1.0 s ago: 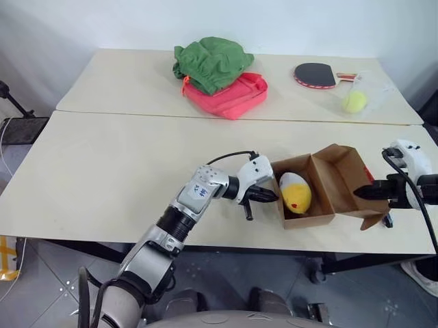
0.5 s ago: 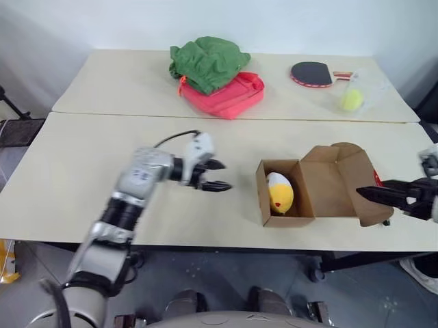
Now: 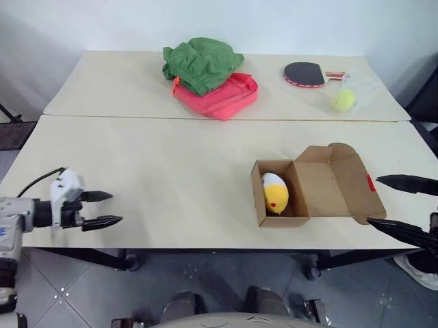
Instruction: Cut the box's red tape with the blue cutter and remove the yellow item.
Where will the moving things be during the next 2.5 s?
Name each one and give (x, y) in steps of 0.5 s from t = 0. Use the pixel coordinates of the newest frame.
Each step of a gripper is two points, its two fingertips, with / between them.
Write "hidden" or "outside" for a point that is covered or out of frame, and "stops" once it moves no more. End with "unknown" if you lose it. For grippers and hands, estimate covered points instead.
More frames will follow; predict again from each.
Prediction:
yellow and white plush toy: (275, 193) (281, 193) (283, 193) (283, 193) (285, 193) (266, 111)
cardboard box with red tape: (316, 187) (322, 188) (326, 187) (326, 187) (326, 187) (315, 187)
left gripper: (123, 218)/(114, 196) (249, 174)/(246, 146) (283, 208)/(290, 191) (281, 204)/(287, 189) (284, 194)/(287, 190) (260, 112)/(258, 108)
right gripper: (366, 219)/(375, 179) (389, 217)/(402, 178) (368, 225)/(385, 187) (361, 228)/(380, 192) (359, 225)/(378, 190) (331, 212)/(346, 176)

